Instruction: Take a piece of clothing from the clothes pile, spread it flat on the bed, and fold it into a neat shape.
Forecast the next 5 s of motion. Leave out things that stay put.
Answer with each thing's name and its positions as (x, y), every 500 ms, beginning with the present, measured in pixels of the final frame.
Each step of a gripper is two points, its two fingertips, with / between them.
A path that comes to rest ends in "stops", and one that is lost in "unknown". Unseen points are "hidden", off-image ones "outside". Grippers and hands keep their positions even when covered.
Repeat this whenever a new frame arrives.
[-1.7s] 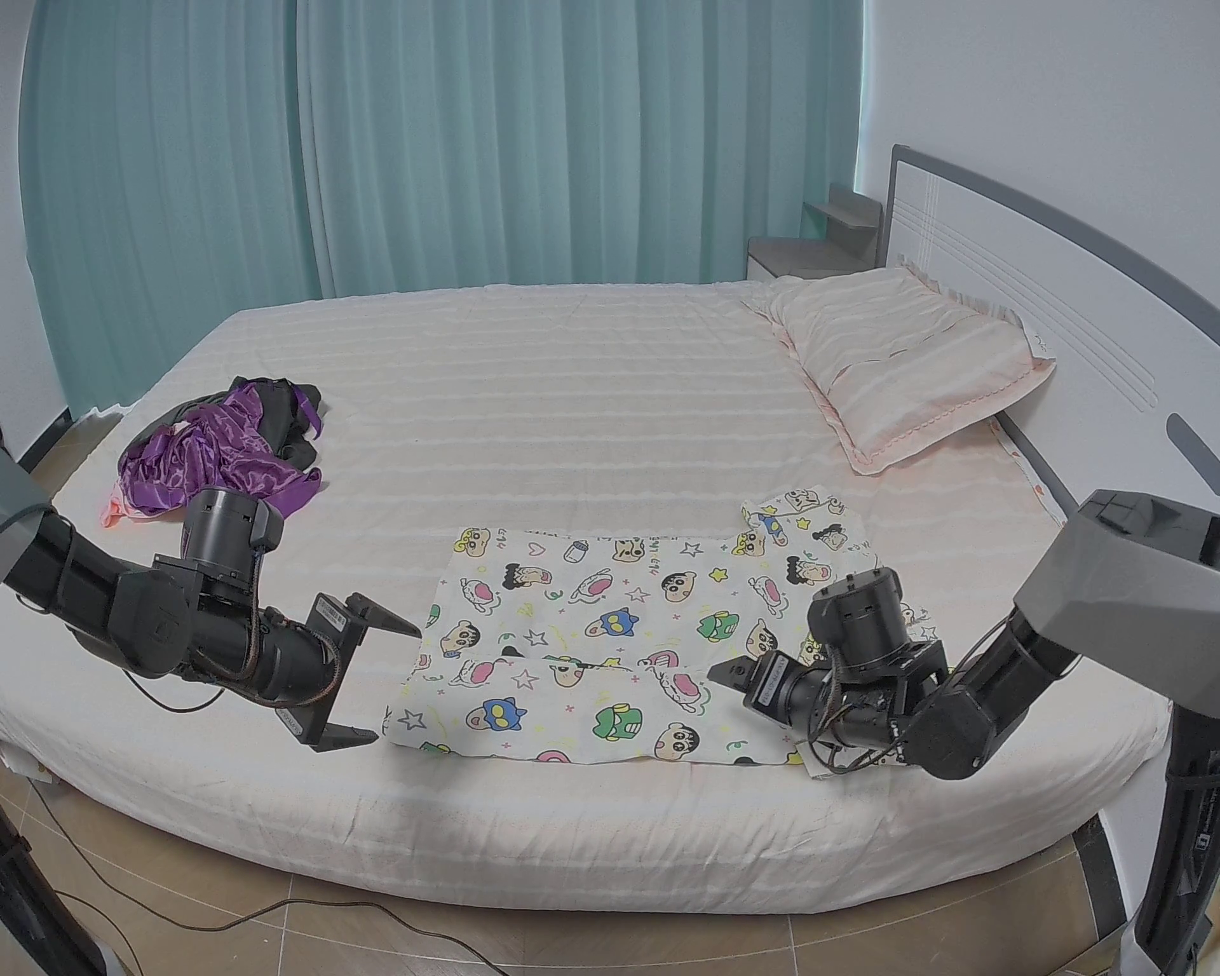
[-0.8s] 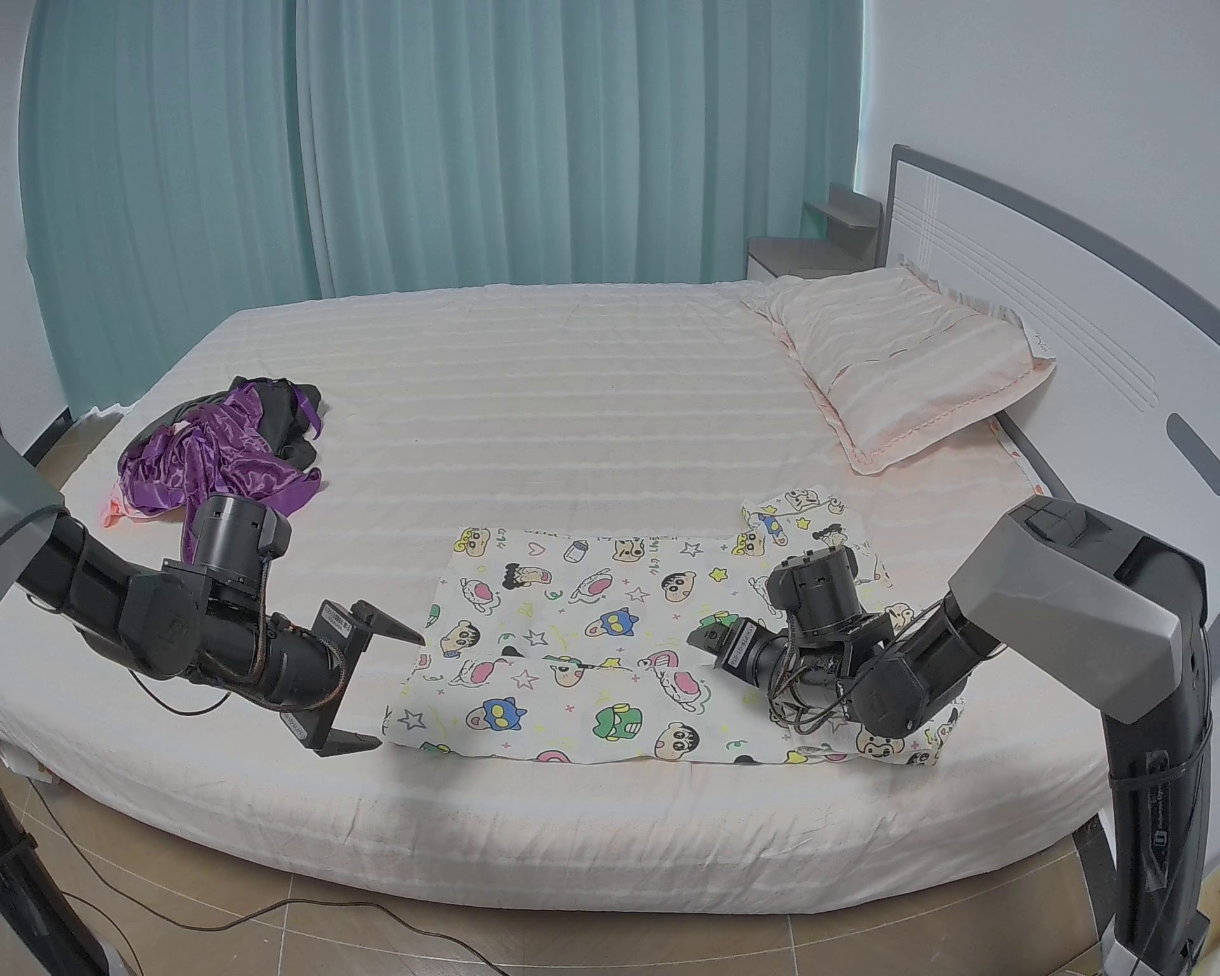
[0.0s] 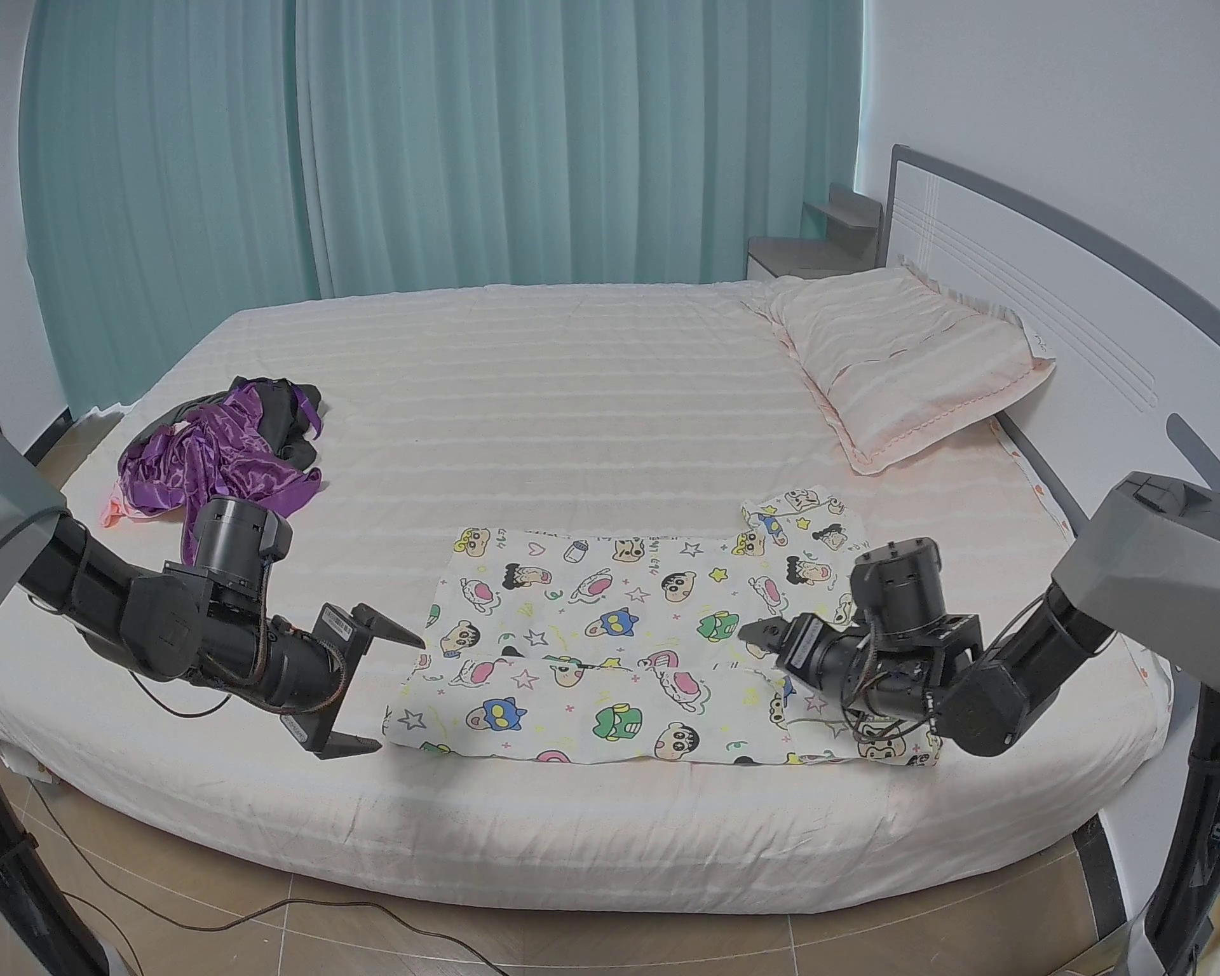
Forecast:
white cartoon-print shirt: (675, 646) (675, 652) (675, 658) (675, 675) (676, 706) (709, 711) (739, 716) (761, 721) stops
robot's left gripper: (380, 741)/(422, 647) (386, 747)/(430, 653) (391, 750)/(435, 655) (401, 753)/(443, 657) (406, 761)/(450, 668) (409, 776)/(455, 685) (433, 795)/(502, 729) (459, 817)/(546, 786) (471, 797)/(555, 766) (492, 817)/(496, 816) (473, 833)/(484, 831)
robot's right gripper: (748, 633)/(814, 681) (800, 649)/(856, 696) (838, 630)/(893, 682) (878, 660)/(928, 714) (880, 675)/(931, 727) stops

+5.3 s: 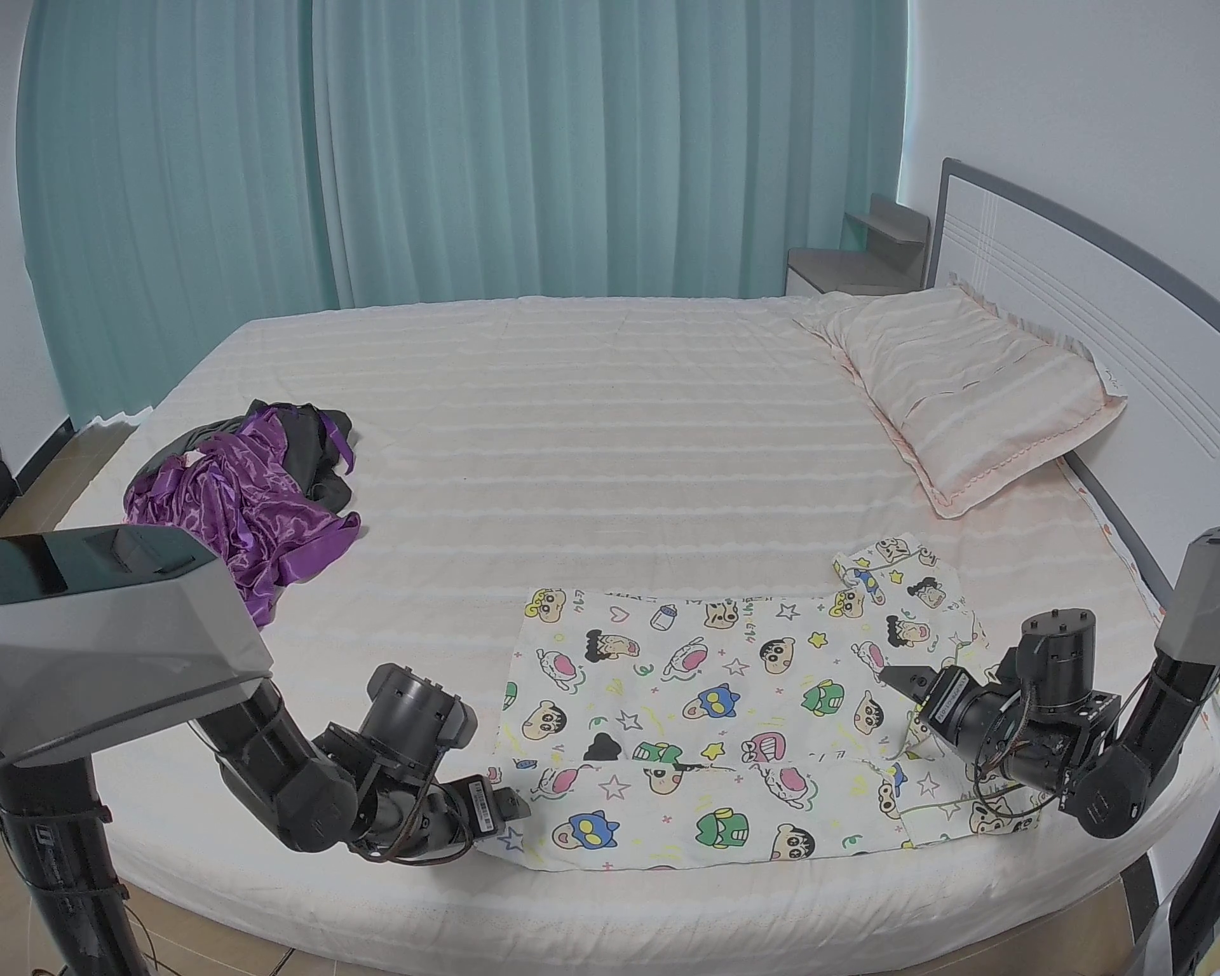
robot's left gripper: (432, 834)/(522, 811) (447, 784)/(530, 744) (467, 773)/(548, 739) (480, 777)/(563, 755) (502, 769)/(548, 758) (519, 765)/(523, 764) stops
robot's right gripper: (886, 673)/(939, 723) (927, 647)/(979, 694) (964, 676)/(1009, 715) (980, 692)/(1023, 729) (983, 699)/(1027, 732) (997, 731)/(1040, 748) (978, 748)/(1014, 761) (986, 761)/(990, 763) (997, 737)/(999, 737) (990, 713)/(992, 713) (984, 707)/(992, 709)

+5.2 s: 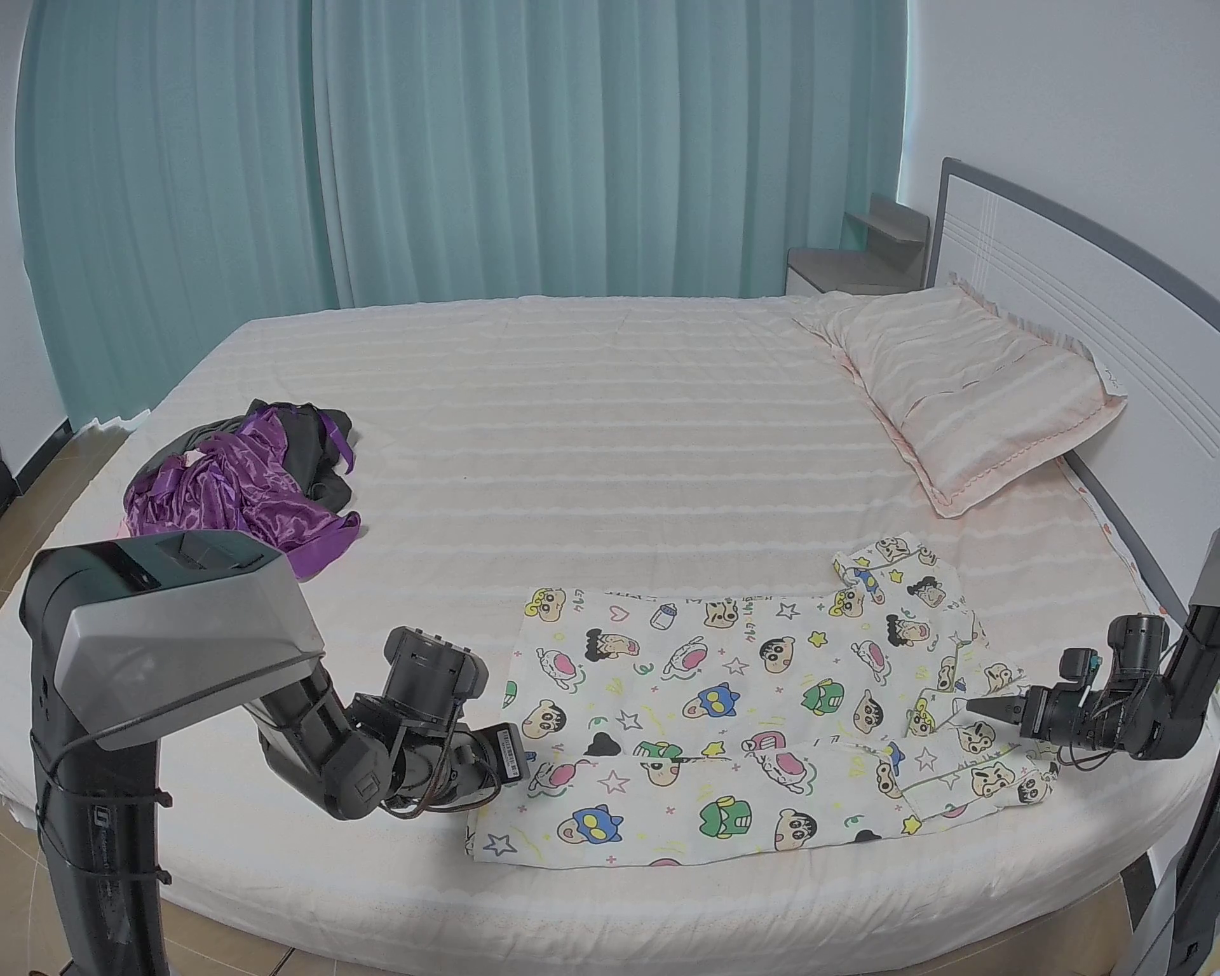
white cartoon-print shirt: (761, 719) (761, 719) (761, 719) (741, 718) (689, 723) (681, 742) (681, 764) (682, 776) stops
robot's left gripper: (502, 764)/(518, 759) (444, 759)/(525, 730) (400, 751)/(464, 689) (408, 749)/(473, 686) (413, 760)/(481, 698) (419, 751)/(481, 681) (410, 733)/(471, 665) (401, 649)/(463, 593) (412, 648)/(472, 601) (430, 657)/(489, 614) (463, 645)/(466, 643)
robot's right gripper: (970, 704)/(1004, 713) (993, 671)/(1030, 690) (1001, 658)/(1037, 694) (999, 669)/(1035, 701) (984, 691)/(1021, 720) (981, 695)/(1018, 724) (981, 696)/(1018, 724) (975, 698)/(1013, 726) (973, 700)/(1010, 728) (973, 700)/(1010, 728) (962, 697)/(1002, 722)

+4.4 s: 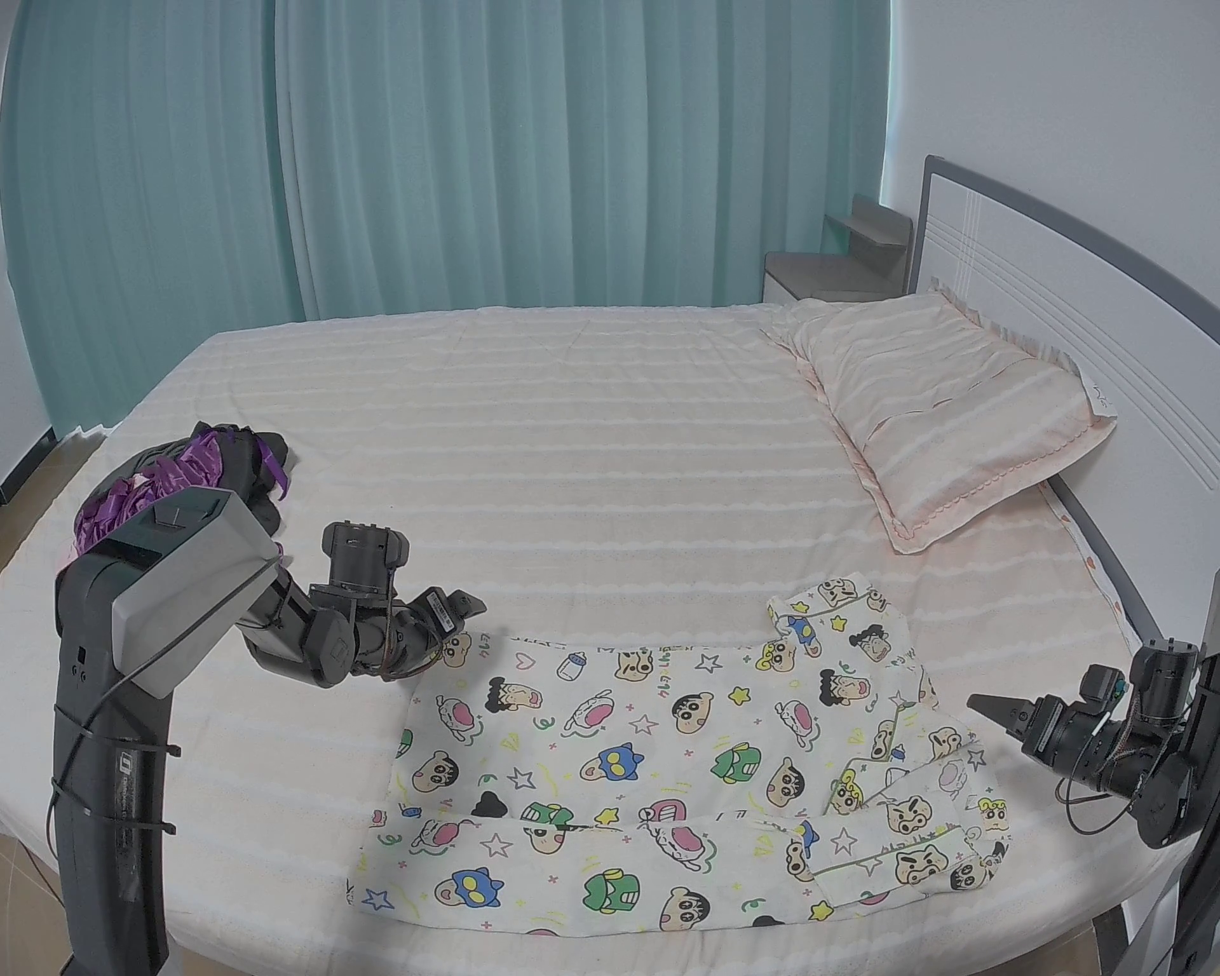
robot's left gripper: (423, 654)/(482, 610) (462, 646)/(468, 641) (455, 641)/(458, 639) (451, 643)/(454, 641) (451, 646)/(454, 644) (450, 643)/(453, 641) (434, 623)/(437, 621) (431, 606)/(433, 603) (427, 617)/(430, 614) (423, 663)/(427, 661) (418, 713)/(421, 712)
robot's right gripper: (973, 700)/(1010, 728) (965, 703)/(1005, 729) (927, 629)/(972, 655) (878, 580)/(929, 610) (828, 608)/(881, 635) (858, 626)/(860, 627) (867, 595)/(868, 596) (871, 590)/(872, 592) (882, 596)/(883, 597) (895, 634)/(896, 634) (909, 684)/(911, 684)

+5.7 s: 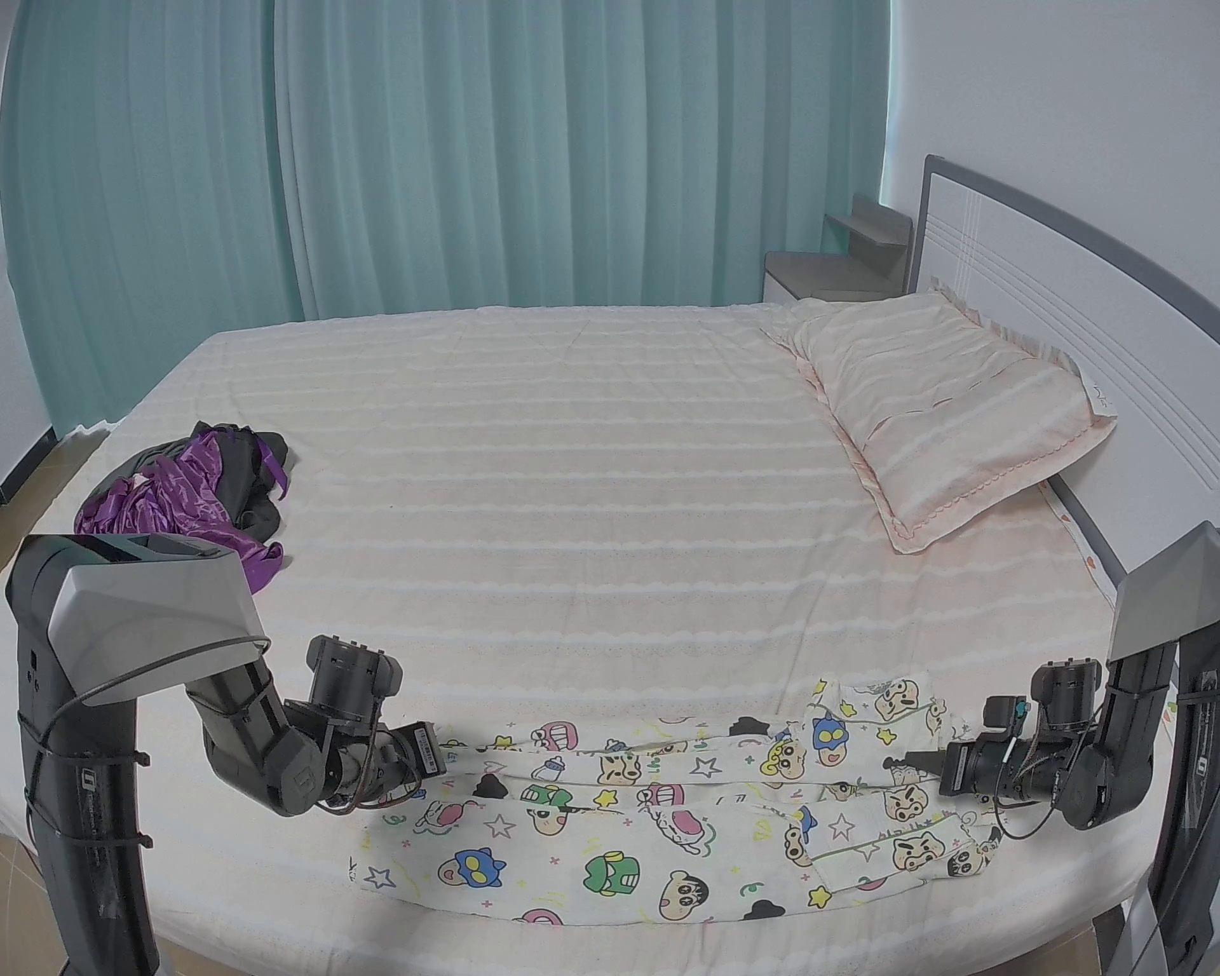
robot's left gripper: (412, 759)/(427, 755) (364, 776)/(441, 752) (326, 766)/(380, 707) (333, 775)/(379, 708) (335, 776)/(380, 711) (337, 785)/(382, 720) stops
robot's right gripper: (910, 757)/(919, 756) (912, 740)/(960, 746) (927, 730)/(971, 746) (936, 750)/(943, 752) (956, 757)/(958, 757) (955, 762)/(978, 765) (953, 693)/(1001, 704) (891, 666)/(945, 676) (896, 690)/(925, 694) (933, 702)/(936, 703) (916, 685)/(971, 695)

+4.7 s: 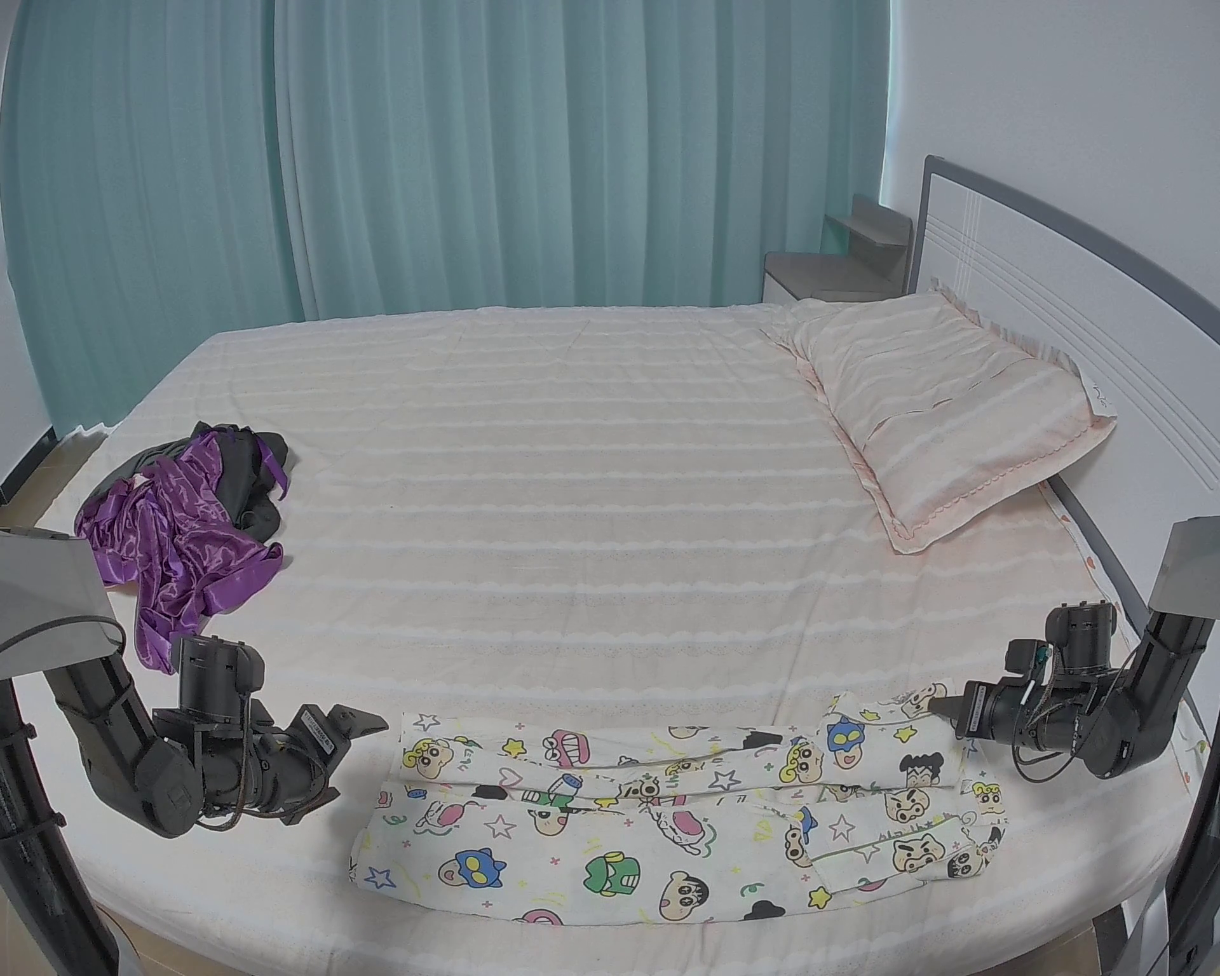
white cartoon-print shirt: (688, 814) (688, 814) (688, 814) (688, 814) (688, 814) (686, 797) (684, 782) (717, 783) (752, 785) (760, 790) (761, 791)
robot's left gripper: (339, 790)/(384, 726) (338, 790)/(384, 726) (339, 790)/(385, 727) (339, 791)/(385, 727) (343, 795)/(390, 732) (355, 810)/(405, 750) (354, 804)/(403, 743) (350, 797)/(397, 734) (378, 782)/(430, 723) (451, 715)/(524, 674) (500, 715)/(578, 695)
robot's right gripper: (932, 703)/(947, 705) (916, 659)/(973, 672) (849, 680)/(912, 703) (820, 739)/(886, 764) (850, 702)/(912, 739) (887, 712)/(940, 761) (890, 711)/(943, 761) (890, 702)/(941, 753) (888, 711)/(940, 760) (887, 714)/(939, 763) (883, 723)/(936, 771)

